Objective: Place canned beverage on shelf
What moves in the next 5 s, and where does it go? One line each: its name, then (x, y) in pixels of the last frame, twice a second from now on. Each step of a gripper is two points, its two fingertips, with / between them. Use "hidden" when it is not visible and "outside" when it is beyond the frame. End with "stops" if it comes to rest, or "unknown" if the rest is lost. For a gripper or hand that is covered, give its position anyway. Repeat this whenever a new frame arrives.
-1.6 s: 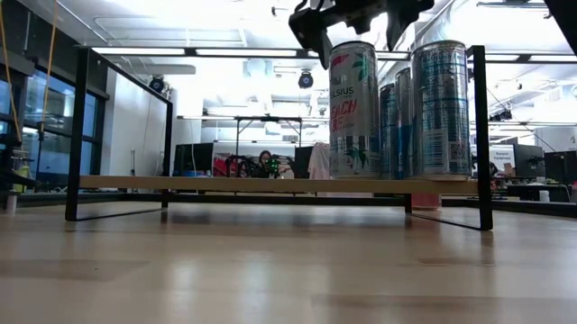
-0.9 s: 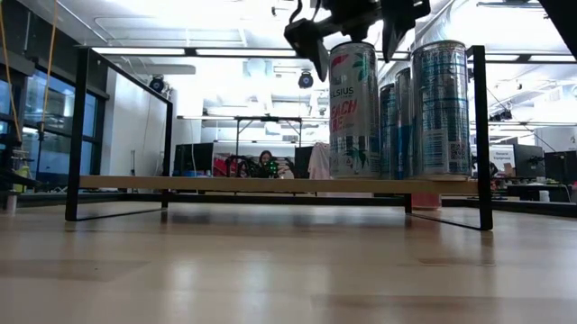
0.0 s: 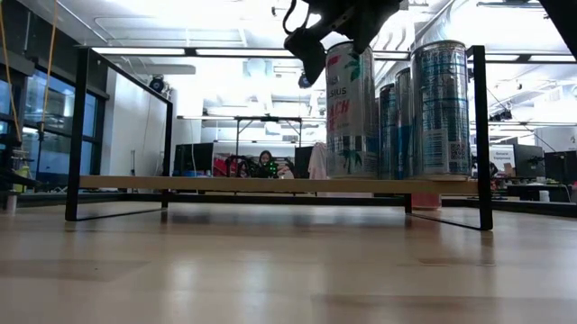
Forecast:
white Celsius Peach Vibe can: (351, 111) (349, 112) (348, 113) (348, 114) (347, 114) (343, 105) (345, 96) (349, 105) (350, 116) stops
robot's right gripper: (356, 55)/(312, 84) (353, 64)/(310, 87) (370, 72)/(323, 91) (367, 74)/(320, 91) (371, 74)/(325, 91) (354, 76)/(334, 87) (339, 56)/(355, 69) (336, 72)/(363, 78) (333, 86)/(361, 90) (329, 87)/(364, 91) (329, 82)/(366, 87)

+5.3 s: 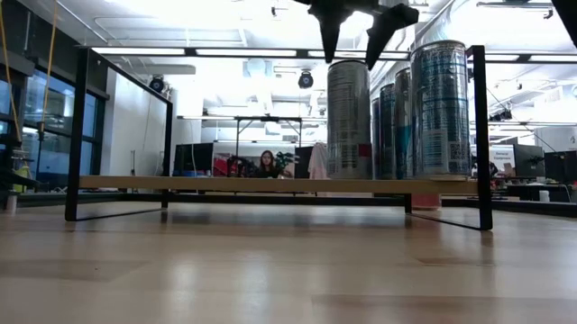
robot's left gripper: outside (267, 6)/(267, 6) (306, 109)/(306, 109) (324, 119)/(324, 119) (331, 117)/(331, 117) (291, 47)/(291, 47) outside outside outside outside outside
robot's right gripper: (331, 65)/(367, 73) (351, 13)/(380, 26) outside/(393, 7) outside/(390, 11) outside/(390, 11) outside/(387, 10) outside/(378, 7) outside/(376, 8) outside/(380, 10) outside/(382, 10) outside/(382, 10)

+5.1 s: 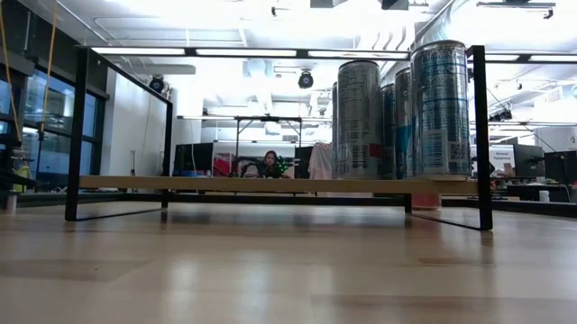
white Celsius Peach Vibe can: hidden hidden hidden hidden hidden hidden hidden hidden (159, 0) (178, 13) (211, 40)
robot's left gripper: outside outside outside outside outside outside outside outside outside outside (184, 23)/(187, 4)
robot's right gripper: outside/(383, 10) outside/(384, 10) outside/(383, 11) outside/(382, 10) outside/(382, 10) outside/(382, 10) outside/(382, 10) outside/(382, 10) outside/(381, 10) outside outside

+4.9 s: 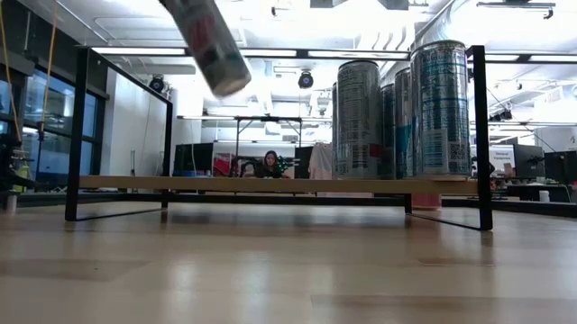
white Celsius Peach Vibe can: (205, 31) (230, 71) (226, 94) (214, 111) (222, 111) stops
robot's left gripper: (176, 12)/outside (210, 52)/(208, 37) (214, 63)/(209, 49) (197, 83)/(195, 72) (209, 81)/(208, 69) (212, 84)/(211, 64) (214, 37)/(213, 1) (232, 43)/(195, 30) (247, 48)/(201, 39) (255, 75)/(207, 66) (246, 79)/(205, 70)

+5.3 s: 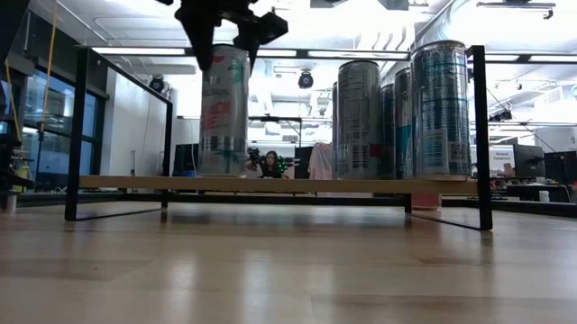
white Celsius Peach Vibe can: (225, 111) (249, 100) (250, 106) stops
robot's left gripper: (245, 79)/(216, 71) (245, 69)/(248, 55) (242, 74)/(252, 61) (243, 75)/(250, 61) (243, 76)/(251, 57) (262, 50)/(248, 24) (291, 38)/(285, 21) (288, 31)/(246, 22) (289, 26)/(251, 12) (257, 48)/(210, 27) (269, 48)/(228, 38)

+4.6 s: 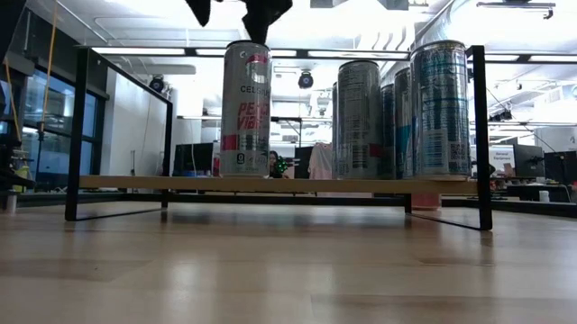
white Celsius Peach Vibe can: (245, 109) (249, 110) (251, 110) (253, 110) (255, 111) (256, 112) (256, 112) (256, 112) (261, 111) (246, 111) (232, 112)
robot's left gripper: (259, 49)/(213, 27) (270, 54)/(231, 53) (276, 46)/(227, 46) (288, 66)/(237, 63) (290, 75)/(240, 72) (290, 77)/(241, 75) (286, 80)/(239, 77) (284, 87)/(239, 85) (280, 84)/(252, 82) (245, 89)/(224, 81) (238, 91)/(235, 81)

